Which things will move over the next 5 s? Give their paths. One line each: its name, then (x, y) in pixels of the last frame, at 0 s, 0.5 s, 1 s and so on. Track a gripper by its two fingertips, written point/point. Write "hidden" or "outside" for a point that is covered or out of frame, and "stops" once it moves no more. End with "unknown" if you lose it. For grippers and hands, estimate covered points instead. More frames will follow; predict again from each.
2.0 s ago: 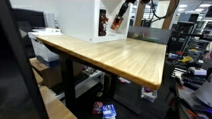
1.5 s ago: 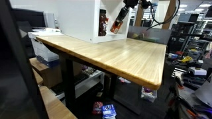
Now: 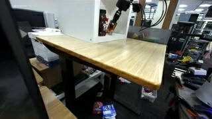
gripper: (112, 26)/(111, 28) (111, 26)/(109, 30) (109, 26)/(107, 30) (110, 24)/(106, 27) (113, 26)/(108, 28) (114, 25)/(109, 27) stops

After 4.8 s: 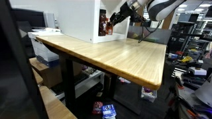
gripper: (113, 26)/(108, 25) (112, 26)/(110, 26) (113, 25)/(111, 26) (113, 25)/(111, 26) (116, 32)/(114, 34) (118, 34)/(115, 37) (119, 34)/(114, 37) (120, 37)/(114, 39) (120, 39)/(113, 40) (123, 27)/(117, 27) (133, 14)/(127, 13)

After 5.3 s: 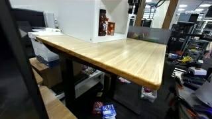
gripper: (135, 15)/(130, 14) (134, 18)/(129, 18) (128, 21)/(123, 22) (122, 23)/(119, 23) (117, 25)/(116, 25) (114, 26)/(114, 26) (113, 26)/(113, 26) (113, 26)/(113, 26) (114, 26)/(114, 26) (115, 26)/(115, 26) (117, 25)/(116, 25)

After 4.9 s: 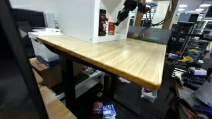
gripper: (116, 25)/(116, 25) (118, 24)/(118, 24) (118, 24)/(118, 24) (122, 24)/(122, 24) (122, 24)/(122, 24) (118, 24)/(118, 24) (115, 26)/(115, 26) (113, 28)/(113, 28) (114, 28)/(114, 28) (115, 28)/(115, 28) (117, 28)/(117, 28)

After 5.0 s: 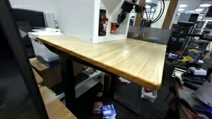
gripper: (117, 28)/(117, 28) (119, 24)/(117, 24) (119, 25)/(117, 27) (117, 27)/(114, 29) (114, 28)/(112, 30) stops

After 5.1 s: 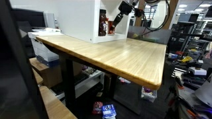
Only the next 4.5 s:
gripper: (113, 28)/(111, 30) (114, 29)/(112, 30) (114, 30)/(112, 31) (112, 30)/(110, 31) (110, 29)/(108, 31) (110, 29)/(107, 31) (111, 27)/(107, 30) (115, 25)/(111, 27) (118, 21)/(114, 23) (122, 21)/(118, 22)

